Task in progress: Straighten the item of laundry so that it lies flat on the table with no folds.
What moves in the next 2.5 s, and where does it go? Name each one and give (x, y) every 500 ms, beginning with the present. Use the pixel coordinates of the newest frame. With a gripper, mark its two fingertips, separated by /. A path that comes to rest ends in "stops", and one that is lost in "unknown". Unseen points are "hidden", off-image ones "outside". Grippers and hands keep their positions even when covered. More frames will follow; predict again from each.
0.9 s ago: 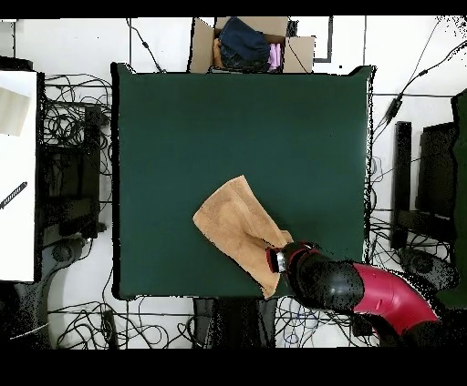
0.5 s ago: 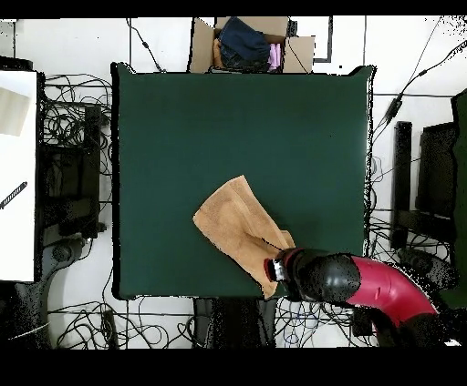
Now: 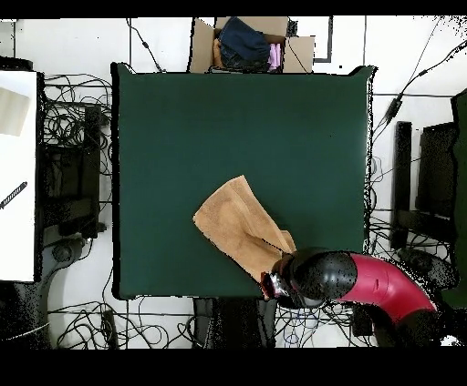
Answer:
gripper: (268, 281)/(282, 276) (268, 282)/(281, 276) (264, 287)/(277, 282) (259, 292)/(271, 286) (257, 290)/(268, 284) (262, 283)/(273, 279)

